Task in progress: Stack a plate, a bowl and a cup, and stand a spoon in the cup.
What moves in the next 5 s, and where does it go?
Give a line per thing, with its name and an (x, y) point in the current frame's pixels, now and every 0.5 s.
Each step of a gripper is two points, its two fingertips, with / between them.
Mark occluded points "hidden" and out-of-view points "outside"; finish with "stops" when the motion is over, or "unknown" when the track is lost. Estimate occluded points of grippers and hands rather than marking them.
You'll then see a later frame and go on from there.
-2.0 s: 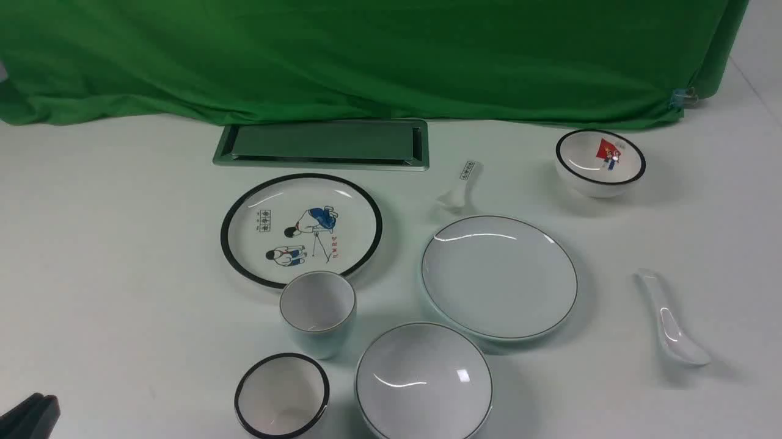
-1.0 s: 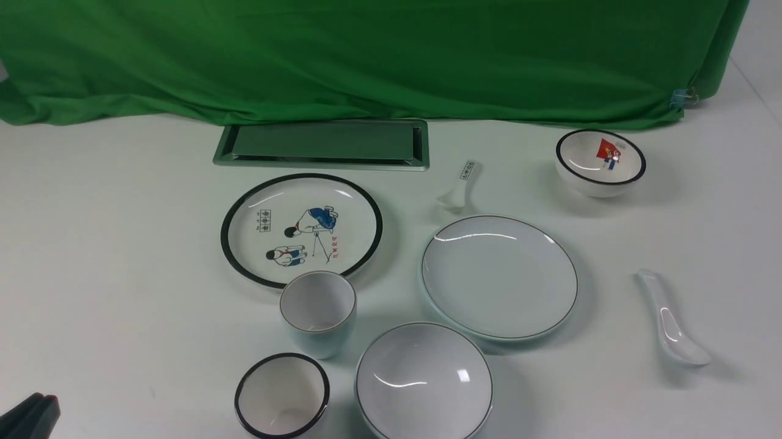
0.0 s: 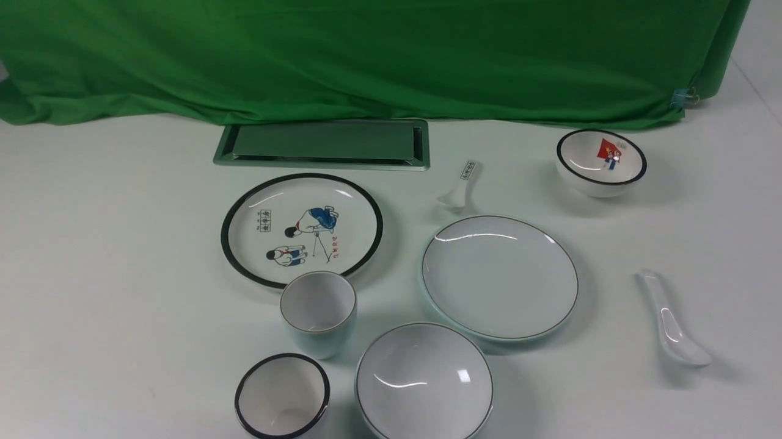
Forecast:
pale blue bowl: (424, 385) (424, 385) (424, 385) (424, 385) (423, 384) (435, 343) (499, 283) (510, 262) (500, 267) stops
pale blue cup: (318, 315) (318, 315) (318, 315) (318, 315) (318, 315) (318, 315) (318, 315) (318, 315) (318, 315) (309, 311) (468, 204)
robot's left gripper: outside outside (59, 242)/(60, 242) (283, 321)/(284, 321) (279, 264)/(279, 264) (274, 265)/(275, 266) (283, 262)/(283, 263) (291, 289)/(292, 290) (267, 286)/(308, 295) (287, 305)/(291, 306) (439, 196)/(441, 198)
robot's right gripper: outside outside outside (548, 350)/(560, 341) (455, 361)/(478, 346) (462, 331)/(467, 327) (547, 245)/(552, 243) (542, 244)/(557, 239) (526, 260)/(557, 247) (555, 206)/(588, 188) (606, 165)/(646, 145)

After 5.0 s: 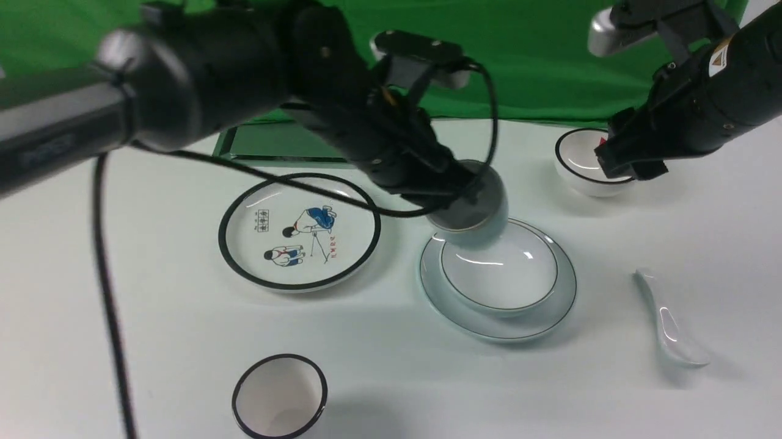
pale blue cup: (468, 204) (486, 256) (502, 254) stops
plain pale ceramic spoon: (671, 322) (671, 322) (671, 322) (669, 323) (608, 217) (537, 178) (506, 193) (499, 204) (493, 215) stops
robot's left gripper: (439, 196)/(441, 198) (470, 246)/(472, 248) (455, 166)/(486, 185) (338, 78)/(358, 89) (53, 209)/(75, 214) (33, 229)/(55, 230) (32, 223)/(55, 224) (15, 201)/(40, 202) (28, 224)/(28, 224) (25, 230)/(25, 230) (25, 231)/(25, 231)
robot's right gripper: (606, 165)/(646, 145) (632, 174)/(672, 154) (641, 214)/(679, 199) (622, 296)/(657, 289) (603, 242)/(617, 239) (483, 131)/(498, 123) (468, 143)/(483, 137) (461, 163)/(485, 152) (592, 40)/(593, 39) (745, 276)/(747, 276) (704, 405)/(708, 402)

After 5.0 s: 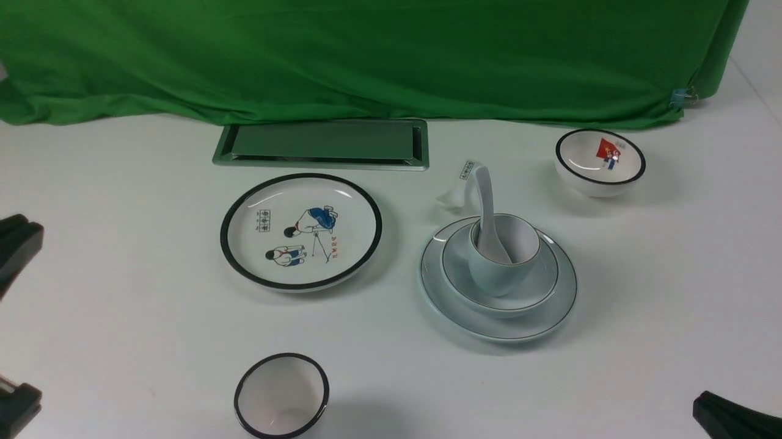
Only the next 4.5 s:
robot's left gripper: (25, 231)/(25, 231) (24, 230)/(24, 230) (24, 230)/(24, 230) (24, 229)/(24, 230) outside (3, 384)/(4, 384) (19, 404)/(20, 404) stops
robot's right gripper: (704, 405)/(708, 402) outside outside outside outside outside outside outside stops

